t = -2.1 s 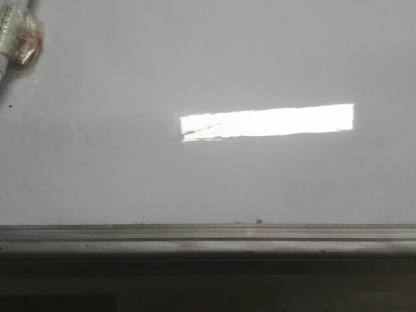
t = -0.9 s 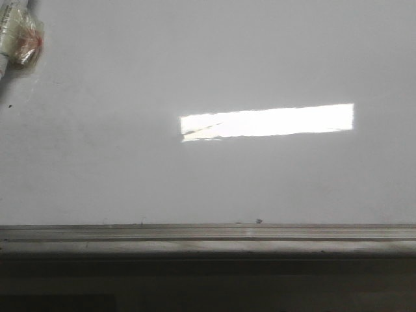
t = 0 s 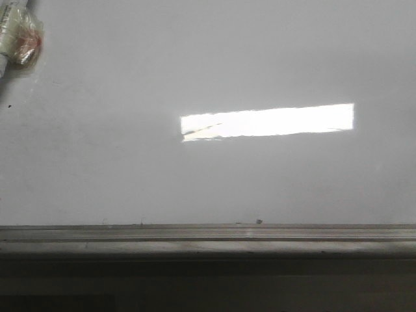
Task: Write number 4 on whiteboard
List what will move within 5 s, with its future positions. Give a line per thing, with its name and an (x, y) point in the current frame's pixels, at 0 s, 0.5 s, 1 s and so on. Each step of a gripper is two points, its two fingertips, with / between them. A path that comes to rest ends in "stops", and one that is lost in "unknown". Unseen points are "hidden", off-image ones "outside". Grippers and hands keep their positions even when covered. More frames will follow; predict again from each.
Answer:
white marker with taped red magnet: (17, 35) (17, 35) (17, 35) (18, 36) (52, 36) (127, 36) (232, 28) (252, 18) (248, 15) (234, 11) (218, 7)
left gripper: outside outside outside (22, 41)/(10, 29) (54, 47)/(48, 32) (131, 43)/(125, 27) (241, 31)/(233, 16) outside outside outside outside

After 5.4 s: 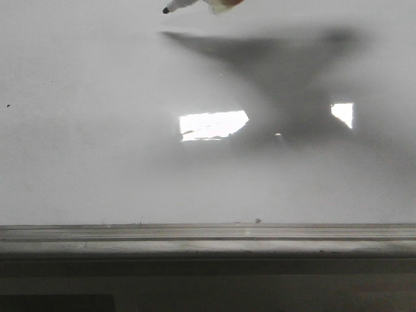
white marker with taped red magnet: (205, 4) (200, 24) (218, 28) (260, 21) (228, 5) (224, 31) hidden hidden (166, 5) (170, 8) (172, 9)
right gripper: outside (209, 3)/(233, 14) (229, 1)/(252, 7) outside outside (234, 0)/(260, 7) outside outside outside outside outside

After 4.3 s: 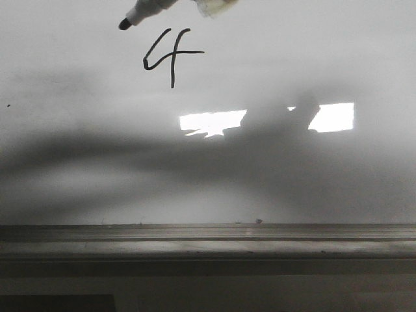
white marker with taped red magnet: (169, 6) (172, 9) hidden hidden (21, 36) stops

